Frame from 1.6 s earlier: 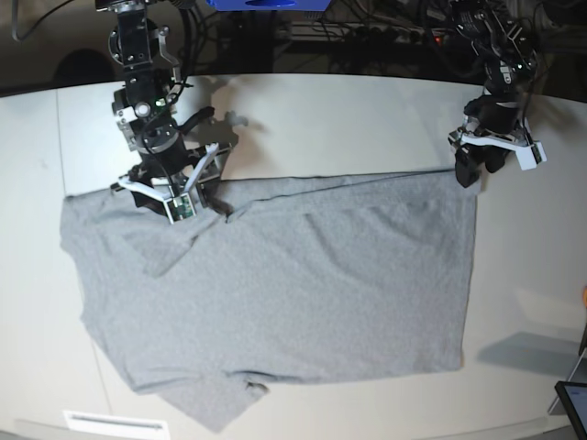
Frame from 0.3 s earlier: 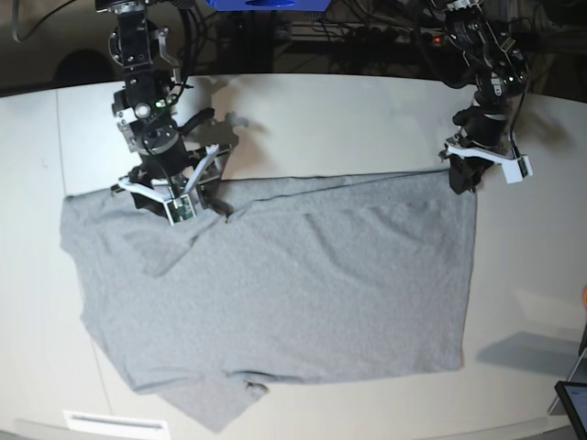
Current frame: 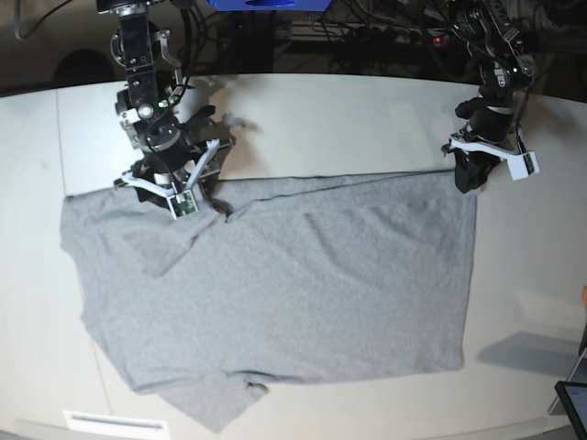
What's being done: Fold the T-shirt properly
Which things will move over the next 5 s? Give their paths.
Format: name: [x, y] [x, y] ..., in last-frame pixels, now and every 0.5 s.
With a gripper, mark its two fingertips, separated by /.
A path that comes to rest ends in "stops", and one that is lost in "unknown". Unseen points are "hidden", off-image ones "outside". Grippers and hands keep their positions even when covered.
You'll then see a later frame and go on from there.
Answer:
robot's left gripper: [463, 184]/[455, 186] [488, 154]/[470, 165] [489, 168]/[468, 181] [479, 173]/[465, 182] [476, 175]/[468, 181] [474, 189]/[473, 190] [474, 202]/[473, 203] [467, 209]/[466, 210] [465, 223]/[464, 224] [467, 221]/[460, 229] [489, 234]/[479, 245]

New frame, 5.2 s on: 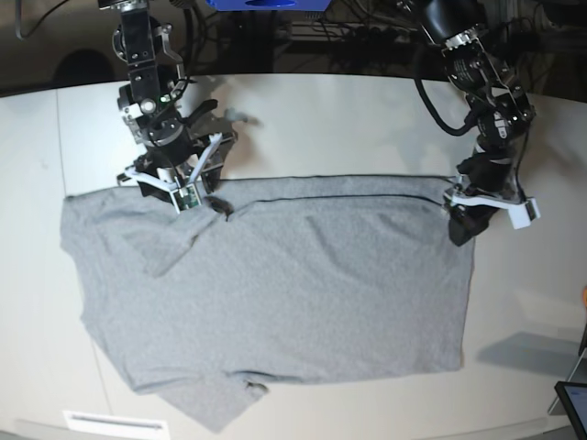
robot's left gripper: [466, 232]/[452, 240] [418, 199]/[417, 199] [406, 186]/[406, 186] [402, 194]/[402, 194] [403, 203]/[403, 203] [403, 220]/[403, 220] [416, 237]/[416, 238] [442, 228]/[442, 228] [454, 204]/[454, 204] stops
robot's right gripper: [204, 192]/[174, 201] [204, 192]/[174, 201] [204, 191]/[174, 201] [204, 189]/[174, 198] [204, 189]/[174, 199] [204, 189]/[174, 199] [204, 190]/[174, 199] [214, 205]/[182, 216] [241, 198]/[240, 198] [197, 211]/[196, 211] [205, 225]/[204, 225]

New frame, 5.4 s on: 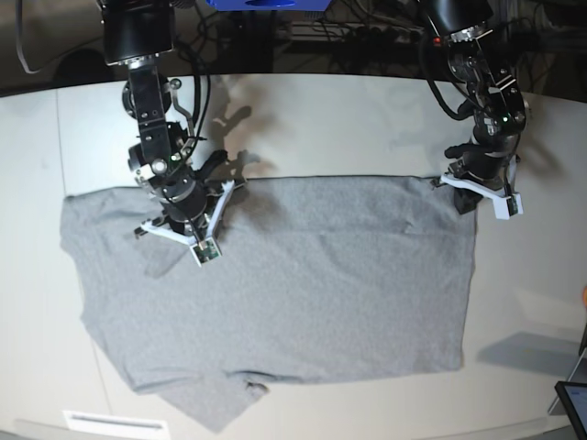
robot's left gripper: [455, 207]/[454, 207] [455, 207]/[455, 207] [454, 208]/[454, 208] [454, 207]/[454, 207] [464, 222]/[464, 222] [484, 211]/[459, 215] [484, 214]/[462, 218] [472, 225]/[470, 225] [459, 211]/[459, 211] [457, 201]/[457, 201] [457, 189]/[457, 189]
robot's right gripper: [206, 240]/[205, 240] [231, 247]/[231, 247] [160, 270]/[160, 270] [192, 245]/[191, 245] [149, 286]/[149, 286] [132, 243]/[125, 245] [133, 236]/[109, 239] [125, 234]/[124, 234] [133, 227]/[133, 227] [113, 215]/[113, 215] [114, 201]/[114, 201]

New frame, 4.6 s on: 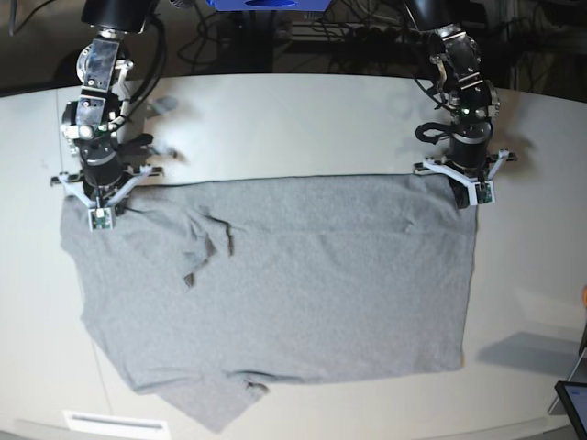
grey T-shirt: [271, 283] [270, 274] [268, 265] [267, 256] [267, 256] [267, 254] [266, 245] [269, 242] [271, 239] stops
robot's left gripper: [455, 198]/[454, 198] [458, 186]/[458, 186] [463, 162]/[463, 162] [466, 153]/[465, 153] [466, 184]/[465, 184] [458, 167]/[458, 167] [460, 151]/[459, 151] [465, 144]/[465, 144] [473, 162]/[473, 162] [471, 157]/[471, 157] [472, 157]/[472, 157]
robot's right gripper: [113, 213]/[113, 213] [114, 199]/[113, 199] [110, 183]/[110, 183] [100, 171]/[100, 171] [100, 171]/[100, 171] [100, 171]/[99, 171] [78, 150]/[78, 150] [77, 144]/[77, 144] [73, 175]/[72, 175] [82, 170]/[81, 170] [56, 148]/[56, 148]

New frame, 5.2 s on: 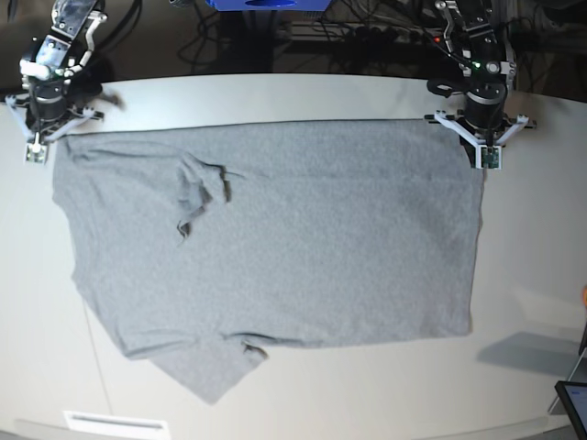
grey T-shirt: [271, 238] [271, 238] [271, 238] [271, 238] [264, 235] [260, 230] [258, 226] [256, 222] stops
robot's left gripper: [473, 159]/[473, 159] [473, 159]/[473, 159] [466, 148]/[465, 148] [464, 153]/[464, 153] [454, 157]/[454, 157] [457, 141]/[456, 141] [458, 136]/[457, 136] [457, 136]/[457, 136] [468, 156]/[467, 156] [500, 187]/[497, 187] [508, 240]/[503, 240]
robot's right gripper: [48, 138]/[48, 138] [35, 169]/[35, 168] [101, 169]/[101, 169] [99, 161]/[99, 161] [93, 149]/[92, 149] [90, 143]/[90, 143] [89, 141]/[89, 141] [85, 134]/[84, 134] [77, 143]/[77, 143] [58, 201]/[55, 201] [58, 292]/[54, 292]

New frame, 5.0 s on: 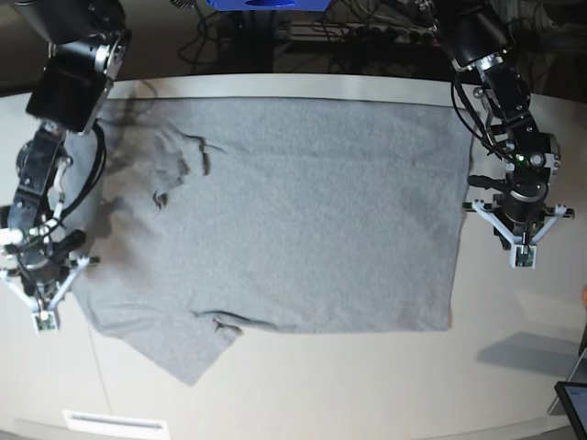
robot's left gripper: [508, 240]/[503, 240] [502, 265]/[497, 265] [488, 263]/[483, 263] [488, 263]/[483, 263] [488, 259]/[483, 259] [495, 256]/[490, 256] [494, 283]/[469, 284] [472, 301]/[449, 312] [461, 300]/[437, 310] [449, 302]/[425, 312] [426, 304]/[420, 306]
robot's right gripper: [58, 292]/[54, 292] [90, 316]/[68, 318] [85, 324]/[45, 316] [88, 320]/[53, 304] [106, 311]/[72, 296] [116, 306]/[95, 300] [107, 299]/[105, 299] stops

